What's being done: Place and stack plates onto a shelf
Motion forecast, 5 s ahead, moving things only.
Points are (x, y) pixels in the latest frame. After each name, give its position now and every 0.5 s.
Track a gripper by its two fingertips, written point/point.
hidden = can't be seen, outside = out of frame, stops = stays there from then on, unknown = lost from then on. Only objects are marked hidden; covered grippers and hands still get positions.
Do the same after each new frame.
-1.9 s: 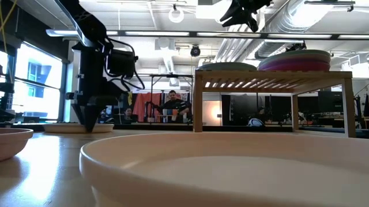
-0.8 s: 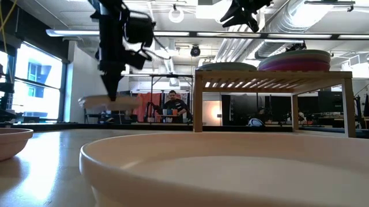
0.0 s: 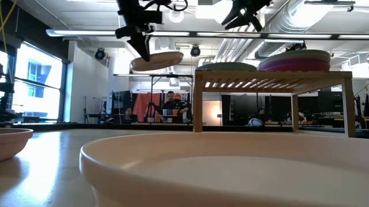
beige plate: (157, 61) (168, 55) (172, 46) (174, 41) (174, 40) (175, 38) (178, 38) (179, 37) (183, 40) (191, 43) (201, 46)
robot's left gripper: (149, 60)/(149, 60) (150, 56)/(150, 56) (145, 47)/(145, 47) (140, 41)/(140, 41) (140, 41)/(140, 41) (142, 40)/(142, 40) (147, 40)/(146, 40) (149, 39)/(146, 40) (151, 38)/(144, 41) (154, 36)/(149, 39) (158, 33)/(155, 36)
robot's right gripper: (222, 25)/(224, 28) (221, 25)/(223, 28) (215, 15)/(218, 19) (205, 29)/(208, 33) (210, 40)/(213, 44) (207, 39)/(211, 43) (209, 42)/(209, 42) (211, 43)/(211, 43) (214, 46)/(214, 46) (219, 52)/(219, 52) (221, 54)/(221, 54)

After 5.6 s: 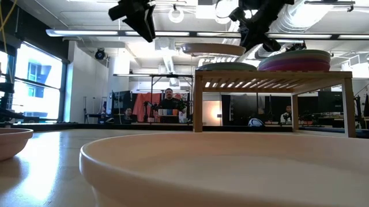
beige plate: (213, 50) (222, 57) (226, 63) stops
robot's left gripper: (154, 38)/(152, 41) (153, 43)/(151, 46) (153, 45)/(151, 48) (153, 45)/(151, 47) (152, 45)/(151, 48) (145, 52)/(144, 52) (121, 65)/(121, 65) (86, 84)/(84, 85) (40, 97)/(34, 99) (7, 101)/outside outside
robot's right gripper: (238, 55)/(238, 55) (247, 60)/(247, 60) (250, 65)/(250, 65) (250, 65)/(251, 66) (246, 63)/(249, 66) (230, 46)/(233, 49) (221, 26)/(222, 30) (216, 15)/(218, 20) (215, 6)/(218, 12) outside/(219, 6) (213, 7)/(218, 13)

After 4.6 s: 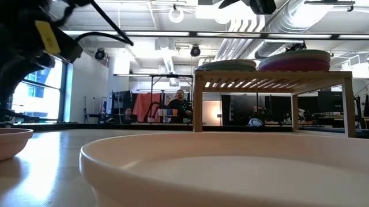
glossy pink plate: (7, 143) (7, 143) (7, 143) (7, 143) (7, 143) (7, 143) (10, 134) (31, 108) (73, 70) (118, 64) (147, 58)
robot's left gripper: outside outside outside outside outside outside outside (39, 106)/(39, 106) (98, 83)/(98, 83) (128, 72)/(128, 72) (137, 71)/(137, 71)
robot's right gripper: (215, 0)/(219, 7) (213, 8)/(217, 15) (212, 7)/(217, 14) (212, 7)/(217, 14) (212, 7)/(217, 14) (212, 7)/(217, 14) (212, 7)/(217, 14) (211, 12)/(216, 19) (203, 35)/(209, 41) (198, 46)/(204, 51) (198, 46)/(204, 52)

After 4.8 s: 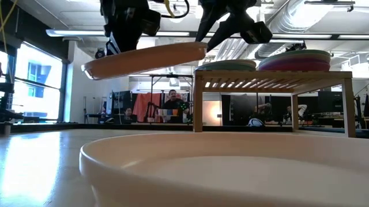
glossy pink plate: (145, 60) (149, 54) (154, 48) (161, 42) (174, 32) (192, 27) (211, 36) (219, 46) (222, 53) (224, 59) (225, 63)
robot's left gripper: (134, 72)/(134, 72) (141, 69)/(141, 69) (142, 68)/(143, 67) (143, 68)/(145, 64) (152, 42)/(154, 37) (149, 24)/(151, 18) (151, 32)/(152, 27) (149, 40)/(152, 36) (148, 43)/(151, 40) stops
robot's right gripper: (198, 46)/(204, 51) (203, 51)/(210, 56) (207, 53)/(208, 54) (209, 54)/(209, 54) (223, 57)/(223, 57) (224, 39)/(224, 39) (234, 45)/(234, 45) (242, 58)/(242, 58) (243, 67)/(243, 67) (242, 66)/(245, 69) (241, 60)/(245, 63)

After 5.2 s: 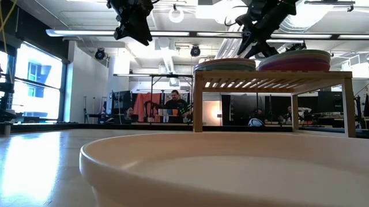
pale peach plate: (239, 171) (239, 171) (239, 171) (239, 171) (239, 171) (239, 171) (239, 171) (238, 171) (234, 168) (230, 169) (230, 169)
robot's left gripper: (148, 44)/(151, 41) (150, 35)/(153, 30) (138, 33)/(139, 27) (131, 25)/(131, 19) (127, 19)/(126, 11) stops
robot's right gripper: (238, 56)/(242, 60) (231, 32)/(235, 38) (234, 10)/(239, 18) (253, 24)/(260, 34) (267, 86)/(274, 92) (267, 124)/(274, 127) (265, 140)/(272, 142) (270, 142)/(271, 142) (283, 147)/(283, 147) (283, 130)/(283, 130) (276, 129)/(279, 130)

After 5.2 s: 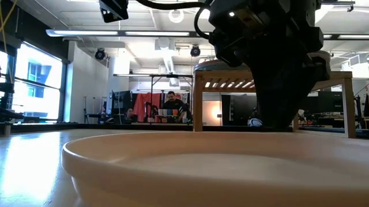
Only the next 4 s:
pale peach plate: (230, 169) (230, 169) (234, 169) (262, 142) (261, 83) (238, 40) (228, 42) (226, 54) (226, 61)
robot's left gripper: (126, 18)/(125, 11) (126, 18)/(125, 11) (126, 18)/(125, 11) (126, 18)/(125, 11) (131, 25)/(131, 20) (136, 34)/(136, 30) (138, 42)/(139, 38) (137, 47)/(139, 44) (136, 49)/(138, 47)
robot's right gripper: (270, 128)/(278, 131) (268, 137)/(277, 139) (277, 153)/(283, 153) (294, 123)/(294, 123) (280, 51)/(280, 51) (255, 32)/(255, 32) (248, 41)/(248, 41) (246, 57)/(246, 57) (245, 63)/(245, 63)

